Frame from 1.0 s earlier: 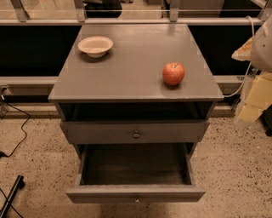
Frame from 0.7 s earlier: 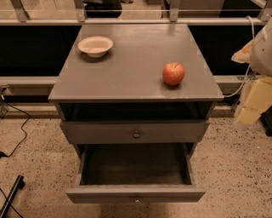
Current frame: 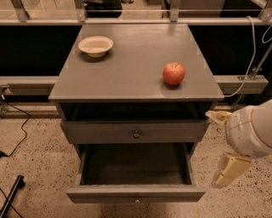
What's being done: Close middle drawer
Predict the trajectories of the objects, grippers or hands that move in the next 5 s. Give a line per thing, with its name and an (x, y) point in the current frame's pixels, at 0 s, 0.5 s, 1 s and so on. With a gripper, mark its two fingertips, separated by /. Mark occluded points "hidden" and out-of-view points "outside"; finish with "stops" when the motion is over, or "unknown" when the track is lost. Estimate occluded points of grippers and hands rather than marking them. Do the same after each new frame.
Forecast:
grey wooden drawer with round knob: (136, 174) (136, 174) (136, 174) (136, 174) (136, 174) (136, 174) (136, 174) (136, 174) (136, 174) (136, 172) (136, 168)
robot gripper: (207, 114)/(215, 185) (197, 119)/(205, 186) (190, 131)/(198, 193) (184, 144)/(193, 202) (178, 158)/(187, 212) (183, 175)/(190, 210) (186, 196)/(188, 204) (186, 204)/(187, 208) (184, 206)/(186, 210) (179, 201)/(181, 205) (172, 192)/(174, 196)

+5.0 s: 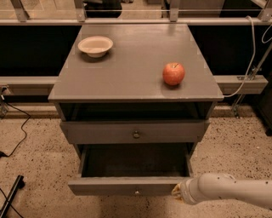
grey wooden drawer with round knob: (136, 168) (136, 164) (136, 160) (136, 157) (136, 153) (136, 153) (136, 151) (136, 148) stops
robot gripper: (172, 192)/(174, 196) (167, 187)/(168, 192) (163, 183)/(164, 186) (160, 180)/(160, 184) (156, 177)/(157, 181) (157, 175)/(158, 179) (157, 170)/(158, 173) (156, 166)/(157, 169) (155, 164)/(156, 167) (156, 167)/(157, 171) (159, 178)/(159, 181)

